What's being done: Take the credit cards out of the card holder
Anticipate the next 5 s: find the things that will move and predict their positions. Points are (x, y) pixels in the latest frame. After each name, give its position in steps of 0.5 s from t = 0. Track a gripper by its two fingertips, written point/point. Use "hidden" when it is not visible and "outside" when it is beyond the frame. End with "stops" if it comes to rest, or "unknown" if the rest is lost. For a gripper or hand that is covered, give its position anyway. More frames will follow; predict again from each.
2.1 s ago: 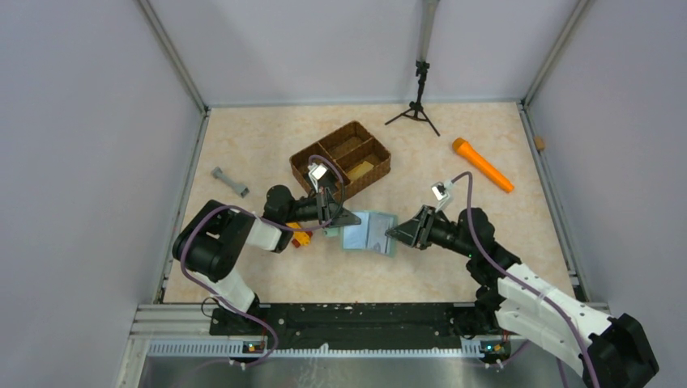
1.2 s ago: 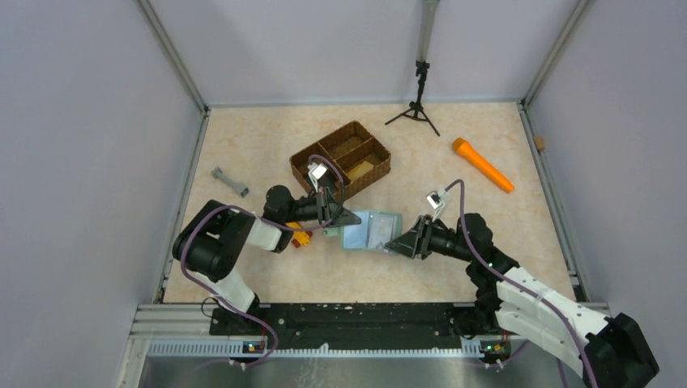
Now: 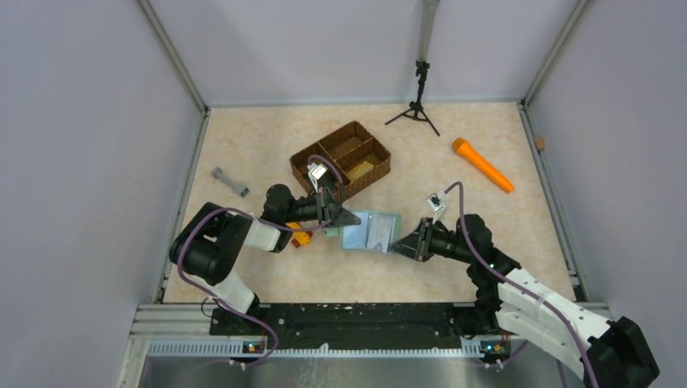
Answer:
green card holder: (369, 232) (370, 233) (372, 236) (375, 239) (377, 243) (383, 242) (388, 242) (387, 240) (385, 238) (378, 236) (374, 234)
white card with magnetic stripe: (382, 232) (383, 233) (383, 236) (385, 239) (386, 243) (391, 242) (391, 241) (389, 239) (385, 238) (374, 236) (367, 234)
robot's left gripper: (361, 220)/(361, 220) (365, 221)/(365, 221) (371, 226)/(371, 226) (376, 232)/(376, 232) (379, 235)/(379, 235) (374, 241)/(383, 242) (387, 250)/(396, 250) (386, 249)/(393, 249) (374, 245)/(383, 245) (375, 241)/(376, 241) (370, 241)/(370, 241)
robot's right gripper: (390, 246)/(390, 246) (385, 244)/(385, 244) (385, 245)/(386, 245) (385, 244)/(391, 244) (384, 245)/(389, 246) (396, 243)/(396, 243) (394, 244)/(395, 244) (395, 240)/(396, 240) (397, 239)/(398, 239) (393, 236)/(394, 236) (406, 240)/(421, 239)

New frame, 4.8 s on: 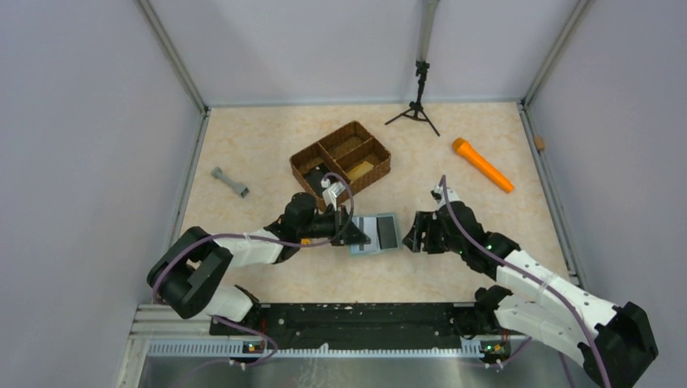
green card holder: (374, 234) (375, 235) (384, 237) stops
white card with magnetic stripe: (367, 234) (369, 235) (378, 237) (380, 239) (381, 240) (382, 240) stops
robot's left gripper: (370, 240)/(370, 240) (372, 242)/(372, 242) (380, 243)/(380, 243) (382, 245)/(383, 246) (383, 244)/(382, 245) (382, 244)/(382, 244) (382, 243)/(382, 243) stops
robot's right gripper: (404, 240)/(420, 239) (390, 239)/(397, 238) (383, 232)/(387, 231) (388, 228)/(388, 228) (391, 230)/(391, 230) (394, 230)/(394, 230) (396, 231)/(398, 231) (390, 236)/(392, 235) stops

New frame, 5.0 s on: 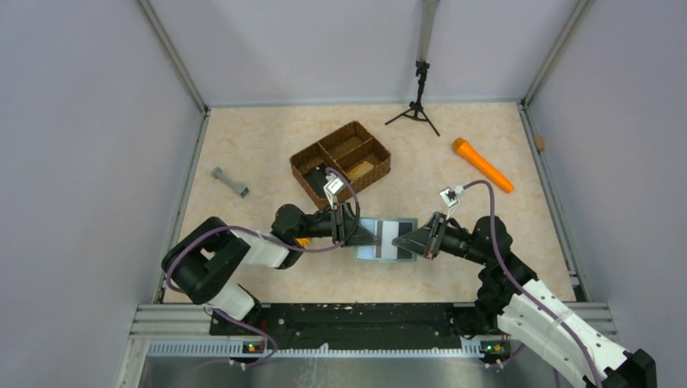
green card holder: (386, 239) (383, 238) (383, 237) (383, 237) (382, 237) (382, 237) (379, 234) (352, 215) (305, 205) (286, 201) (291, 202)
white card with magnetic stripe: (386, 239) (386, 239) (385, 237) (386, 237) (389, 237) (391, 237) (393, 235) (401, 215) (385, 171) (377, 150) (375, 150)
robot's left gripper: (380, 238)/(379, 239) (379, 238)/(379, 238) (379, 237)/(379, 237) (378, 237)/(378, 237) (378, 237)/(378, 237) (378, 237)/(378, 237) (379, 236)/(378, 236) (354, 213)/(354, 213) (298, 194)/(299, 194) (283, 195)/(283, 195) (284, 195)/(285, 194)
robot's right gripper: (394, 239)/(394, 239) (394, 239)/(395, 238) (395, 237)/(395, 237) (393, 238)/(393, 238) (396, 239)/(396, 239) (398, 239)/(399, 239) (397, 239)/(397, 239) (408, 222)/(408, 222) (395, 179)/(395, 179) (365, 142)/(365, 142) (349, 136)/(349, 136)

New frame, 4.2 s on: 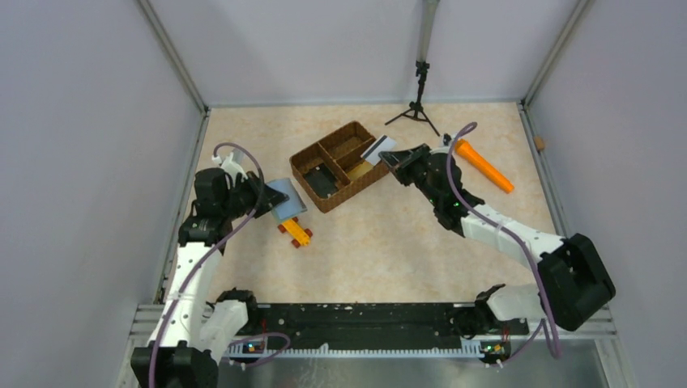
green card holder: (283, 200) (288, 201) (293, 202) (298, 203) (303, 203) (308, 204) (313, 205) (318, 206) (323, 206) (327, 207) (332, 208)
white card with magnetic stripe: (378, 150) (376, 150) (375, 150) (373, 150) (372, 149) (370, 149) (369, 149) (367, 149) stops
robot's left gripper: (286, 196)/(287, 196) (284, 195)/(284, 195) (285, 195)/(286, 195) (287, 195)/(287, 195) (295, 190)/(295, 190) (330, 189)/(331, 189) (349, 190)/(349, 190) (357, 194)/(357, 194) (355, 199)/(357, 199) (339, 211)/(343, 211) (359, 215)/(363, 216)
robot's right gripper: (381, 154)/(381, 154) (353, 134)/(353, 134) (347, 138)/(347, 138) (345, 136)/(347, 141) (350, 143)/(362, 156) (365, 168)/(374, 173) (381, 192)/(385, 197) (393, 194)/(392, 195) (397, 198)/(397, 198) (404, 205)/(404, 205) (401, 210)/(401, 210)

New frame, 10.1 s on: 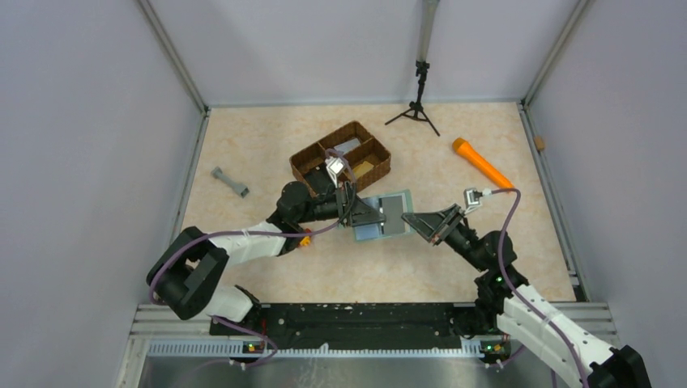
green card holder: (382, 215) (382, 216) (381, 216) (380, 217) (379, 217) (385, 222) (398, 233) (403, 238) (402, 238) stops
robot's left gripper: (385, 216)/(385, 216) (383, 215)/(383, 215) (379, 214)/(379, 214) (377, 217)/(378, 216) (380, 212)/(380, 212) (380, 210)/(380, 210) (376, 219)/(376, 219) (362, 235)/(375, 234) (370, 246)/(378, 245) (372, 253)/(376, 253) (369, 254)/(369, 254)
robot's right gripper: (404, 214)/(404, 214) (403, 213)/(403, 213) (404, 214)/(404, 214) (401, 214)/(401, 214) (400, 211)/(400, 211) (399, 212)/(399, 213) (392, 218)/(405, 219) (401, 235)/(424, 234) (392, 242)/(413, 236) (393, 244)/(408, 239) (402, 240)/(409, 237)

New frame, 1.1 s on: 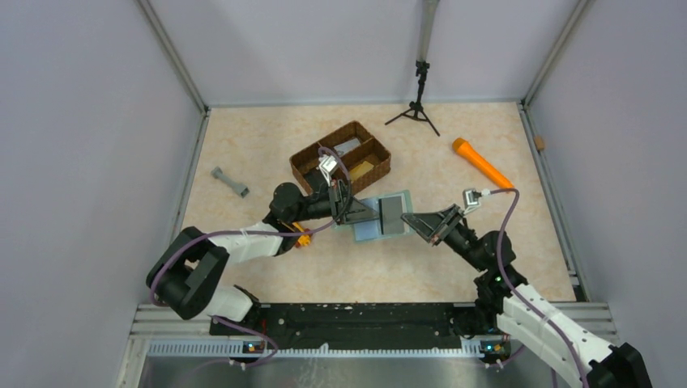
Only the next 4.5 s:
green card holder: (381, 217) (380, 217) (379, 217) (387, 224) (400, 235) (403, 238) (402, 238) (399, 238) stops
robot's left gripper: (379, 214)/(379, 214) (376, 216)/(378, 215) (380, 211)/(380, 211) (380, 210)/(380, 210) (372, 221)/(372, 221) (362, 239)/(375, 237) (370, 246)/(378, 246) (373, 253)/(375, 253) (368, 254)/(368, 254) (364, 255)/(364, 255)
robot's right gripper: (403, 214)/(403, 214) (401, 214)/(401, 214) (400, 211)/(400, 211) (399, 213)/(399, 213) (392, 217)/(410, 217) (399, 234)/(422, 231) (394, 243)/(412, 238) (393, 244)/(408, 239) (401, 240)/(416, 236) (408, 235)/(432, 228)

